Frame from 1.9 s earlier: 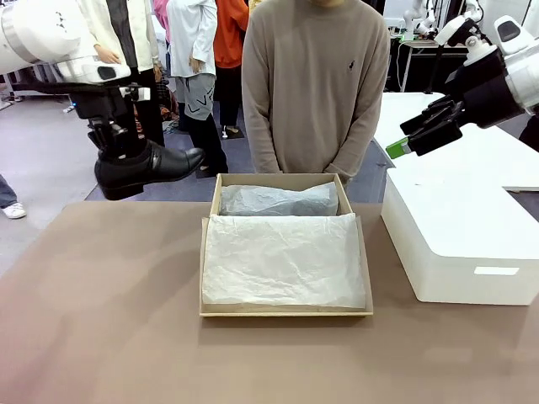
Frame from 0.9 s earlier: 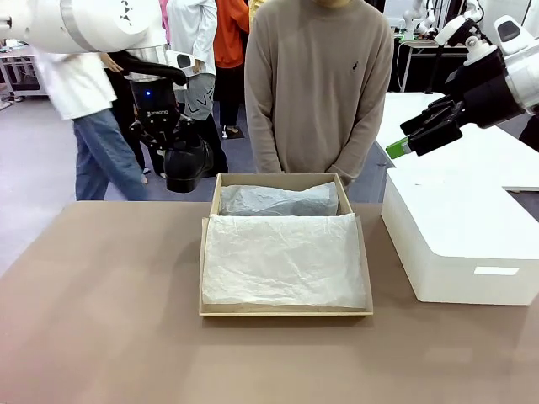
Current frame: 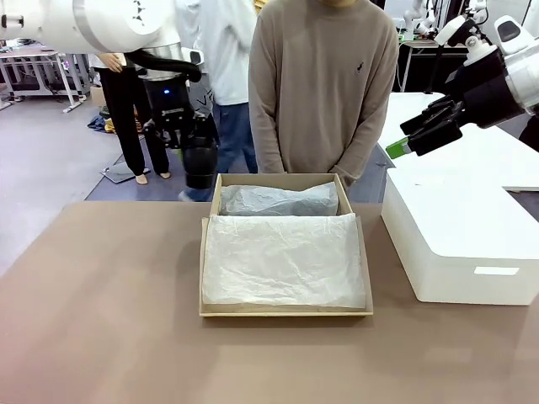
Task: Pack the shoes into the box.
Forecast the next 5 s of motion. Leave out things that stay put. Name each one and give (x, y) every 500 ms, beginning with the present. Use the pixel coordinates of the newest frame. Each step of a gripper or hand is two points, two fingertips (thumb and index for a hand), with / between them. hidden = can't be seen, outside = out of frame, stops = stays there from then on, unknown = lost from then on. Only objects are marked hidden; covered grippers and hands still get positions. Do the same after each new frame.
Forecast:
black leather shoe: (200, 158) (231, 156) (244, 155) (249, 158) (264, 165) (280, 171) (283, 174) (282, 178) (284, 183) (286, 189) (286, 197)
robot's left gripper: (188, 163)/(187, 163) (230, 163)/(229, 163) (244, 161)/(243, 162) (244, 162)/(243, 162) (268, 169)/(267, 170) (298, 178)/(297, 179) (304, 183)/(304, 184) (304, 186)/(304, 187) (311, 193)/(311, 194) (311, 197)/(311, 198) (312, 204)/(311, 205)

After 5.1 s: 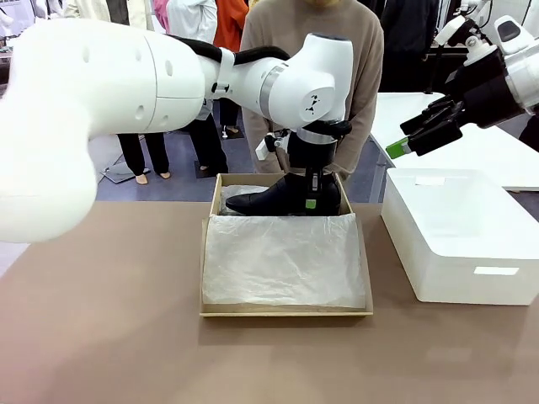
black leather shoe: (286, 199) (287, 212) (288, 226) (288, 226) (288, 226) (288, 226) (288, 226) (288, 226) (288, 226) (288, 222) (286, 206)
white tissue paper: (283, 260) (283, 251) (283, 242) stops
hand on the right: outside outside outside outside outside (299, 164)/(303, 172) (307, 140)/(310, 151) (303, 167)/(307, 180) (298, 200)/(303, 214) (298, 208)/(303, 216) (296, 191)/(302, 200)
robot's left gripper: (312, 207)/(312, 208) (315, 214)/(315, 215) (316, 207)/(316, 214) (314, 170)/(314, 188) (312, 165)/(312, 185) (315, 164)/(315, 185) (311, 160)/(304, 180) (263, 143)/(233, 157) (213, 144)/(169, 152) (199, 154)/(155, 161) (202, 152)/(158, 159)

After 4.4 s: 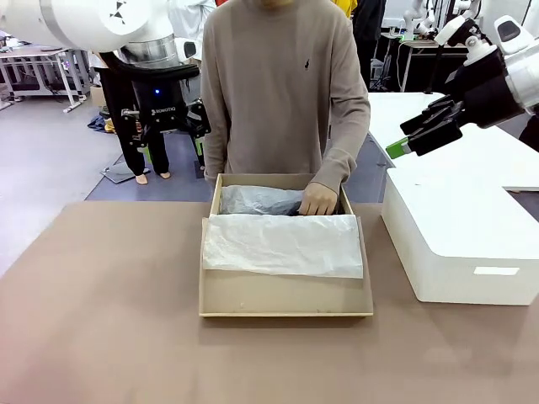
black leather shoe: (288, 226) (287, 209) (285, 193) (285, 195) (285, 209) (284, 216) (284, 218) (284, 218) hidden hidden hidden
white tissue paper: (283, 244) (283, 246) (283, 248) (283, 248) (283, 248) (283, 248) (283, 248) (283, 242) (283, 226) (282, 210) (282, 204)
hand on the left: outside outside outside outside outside outside outside outside outside (249, 199)/(240, 204) (265, 176)/(258, 184)
hand on the right: (299, 211)/(303, 220) (297, 195)/(302, 203) (294, 178)/(302, 187) (293, 185)/(301, 194) (293, 207)/(300, 216) (293, 217)/(303, 226) (293, 229)/(309, 248) (292, 240)/(310, 272) (292, 212)/(307, 238) (292, 183)/(304, 205) (309, 180)/(318, 195)
robot's left gripper: (199, 154)/(155, 161) (202, 152)/(158, 159) (199, 153)/(155, 156) (160, 153)/(125, 145) (135, 158)/(122, 139) (134, 160)/(125, 141) (135, 168)/(132, 149) (141, 176)/(153, 159) (149, 180)/(154, 175) (156, 176)/(156, 176) (157, 176)/(157, 176)

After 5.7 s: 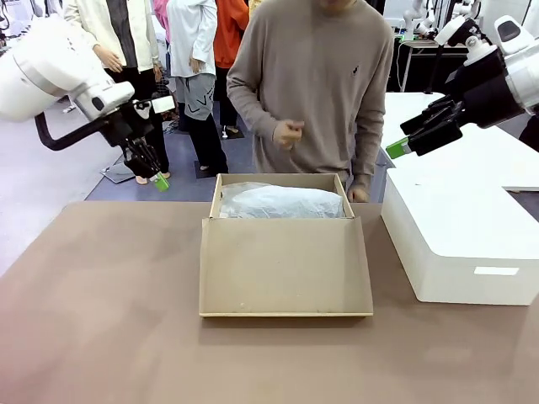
hand on the left: (303, 125)/(300, 137) (243, 187)/(238, 196) outside outside outside outside outside outside outside outside outside
robot's left gripper: (167, 191)/(167, 191) (176, 209)/(176, 209) (179, 213)/(179, 213) (179, 215)/(179, 215) (187, 231)/(187, 231) (195, 241)/(195, 241) (199, 250)/(199, 250) (201, 252)/(201, 252) (205, 258)/(205, 258) (207, 264)/(207, 264) (211, 272)/(211, 272)

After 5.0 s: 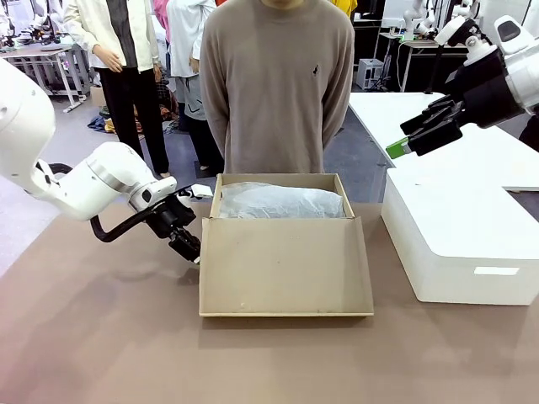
cardboard shoebox with hinged lid: (285, 247) (286, 246) (288, 234) (289, 218) (287, 210) (284, 195) (282, 212) stops
robot's left gripper: (211, 272)/(211, 272) (214, 271)/(214, 271) (214, 260)/(214, 260) (214, 240)/(214, 240) (210, 217)/(210, 217) (214, 193)/(214, 193) (211, 167)/(211, 167) (209, 163)/(209, 163) (209, 162)/(209, 162) (209, 162)/(209, 162) (197, 156)/(197, 156)
robot's right gripper: (401, 133)/(388, 153) (401, 133)/(388, 153) (401, 133)/(388, 153) (401, 133)/(388, 153) (401, 133)/(388, 153) (401, 133)/(388, 153) (401, 133)/(388, 153) (401, 133)/(388, 153) (401, 133)/(388, 153) (401, 133)/(388, 153) (380, 118)/(360, 134)

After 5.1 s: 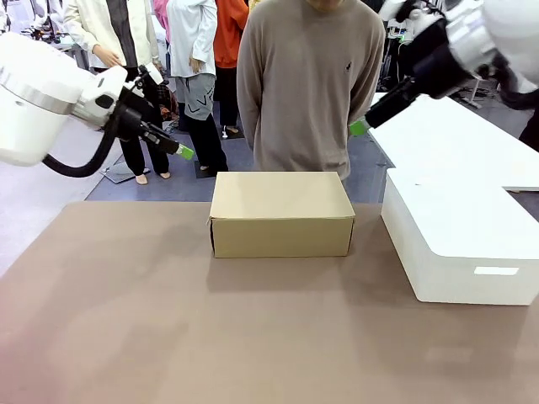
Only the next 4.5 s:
robot's left gripper: (192, 156)/(192, 156) (177, 157)/(177, 157) (174, 168)/(174, 168) (172, 178)/(168, 173) (169, 180)/(160, 169) (168, 181)/(158, 165) stops
robot's right gripper: (371, 116)/(351, 131) (335, 131)/(324, 141) (316, 141)/(313, 143) (314, 151)/(313, 151) (312, 151)/(312, 151) (307, 155)/(307, 155) (294, 163)/(294, 163) (291, 170)/(291, 170) (290, 185)/(290, 185) (289, 180)/(289, 180)

